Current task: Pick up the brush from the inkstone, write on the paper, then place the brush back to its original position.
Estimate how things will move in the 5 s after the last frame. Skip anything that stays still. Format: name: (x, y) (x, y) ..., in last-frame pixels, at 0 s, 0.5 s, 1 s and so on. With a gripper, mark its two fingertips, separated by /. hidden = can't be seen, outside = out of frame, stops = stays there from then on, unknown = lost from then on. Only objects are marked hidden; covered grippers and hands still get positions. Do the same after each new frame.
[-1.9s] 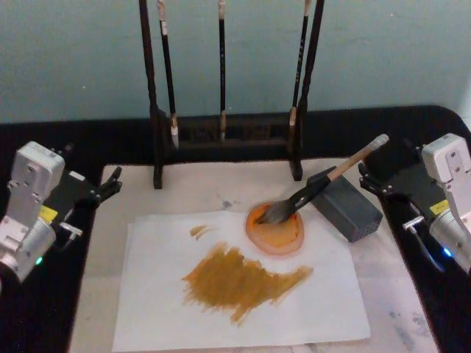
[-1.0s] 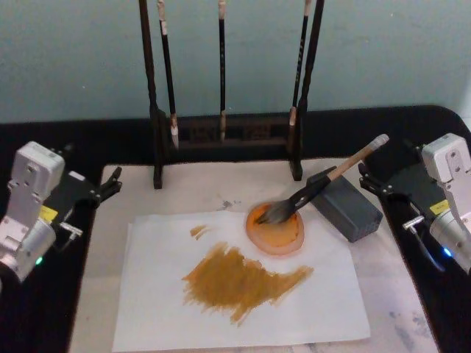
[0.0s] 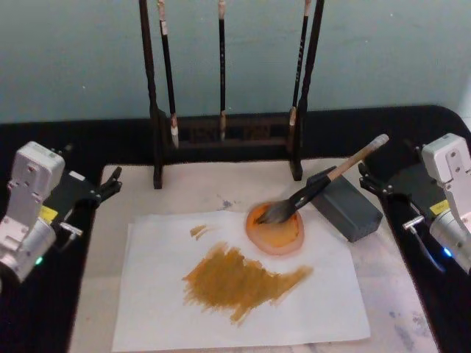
large calligraphy brush with wooden handle: (320, 183) (320, 183) (320, 183) (320, 183) (320, 183) (320, 183) (320, 183) (320, 183) (320, 183) (320, 182) (321, 173)
robot's right gripper: (361, 164)/(403, 139) (361, 164)/(403, 139) (362, 158)/(405, 139) (365, 139)/(399, 145) (361, 137)/(387, 157) (350, 140)/(373, 163) (345, 137)/(366, 161) (345, 138)/(365, 161) (349, 142)/(361, 155) (354, 148)/(358, 152) (355, 141)/(358, 145)

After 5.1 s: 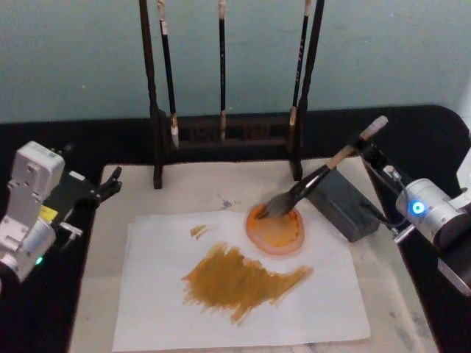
large calligraphy brush with wooden handle: (322, 171) (321, 159) (327, 159) (338, 167) (321, 188) (297, 202) (288, 212) (304, 235) (315, 244) (327, 242) (343, 236)
robot's right gripper: (355, 135)/(358, 139) (344, 111)/(350, 113) (343, 111)/(351, 107) (341, 133)/(349, 127) (323, 156)/(331, 149) (297, 173)/(304, 166) (285, 180)/(292, 172) (302, 203)/(309, 195) (312, 212)/(319, 204) (325, 210)/(333, 202) (341, 204)/(349, 197)

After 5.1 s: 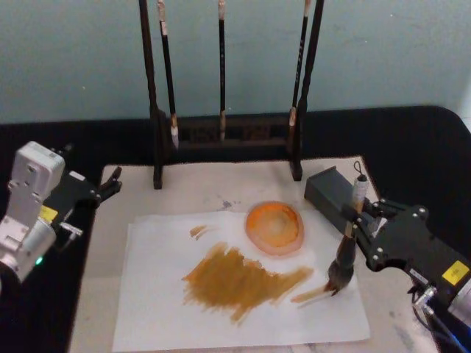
large calligraphy brush with wooden handle: (347, 235) (349, 213) (344, 184) (330, 143) (327, 140) (326, 153) (326, 166) (325, 175) (324, 180) stops
robot's right gripper: (344, 203)/(352, 196) (352, 192)/(360, 185) (345, 149)/(353, 141) (341, 102)/(349, 98) (358, 98)/(363, 100) (363, 120)/(366, 123) (359, 129)/(362, 132) (358, 138)/(361, 141) (356, 143)/(359, 146) (355, 143)/(359, 147) (352, 139)/(360, 149)

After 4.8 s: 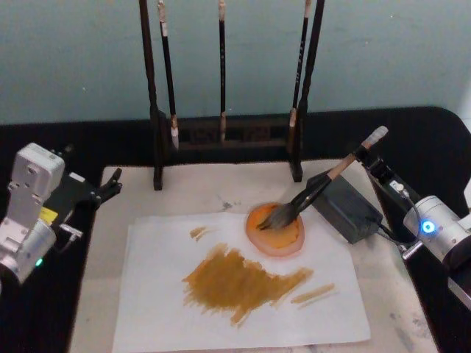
robot's right gripper: (354, 141)/(359, 147) (349, 136)/(363, 152) (348, 134)/(365, 154) (357, 141)/(373, 162) (370, 157)/(386, 178) (360, 164)/(394, 167) (330, 177)/(374, 160) (328, 184)/(370, 164) stops

